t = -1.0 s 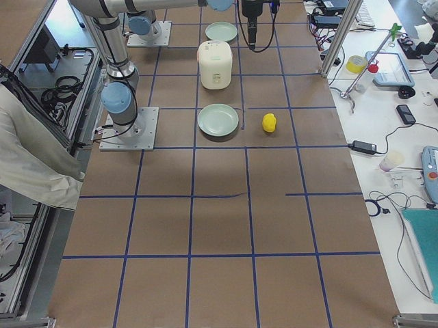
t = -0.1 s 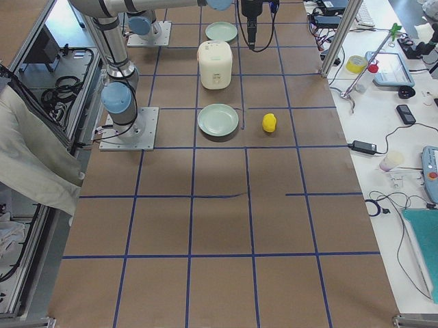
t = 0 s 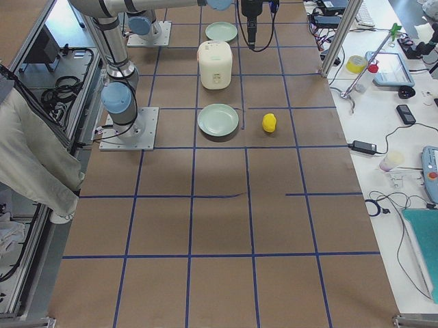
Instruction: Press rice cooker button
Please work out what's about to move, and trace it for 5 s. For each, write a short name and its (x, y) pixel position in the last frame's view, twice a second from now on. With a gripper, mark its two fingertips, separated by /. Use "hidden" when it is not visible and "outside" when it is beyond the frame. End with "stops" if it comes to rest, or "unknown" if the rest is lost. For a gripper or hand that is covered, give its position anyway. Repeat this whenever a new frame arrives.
white rice cooker: (215, 65) (215, 65) (215, 65) (215, 65) (215, 65) (215, 65) (215, 65) (215, 65) (215, 61) (215, 55) (216, 52)
black robot gripper: (252, 49)/(252, 48) (245, 51)/(245, 49) (238, 53)/(238, 51) (231, 54)/(231, 53) (224, 56)/(224, 55) (218, 58)/(218, 56) (217, 58)/(217, 57) (217, 59)/(217, 57) (225, 57)/(225, 55) (239, 53)/(239, 52) (246, 51)/(246, 50)

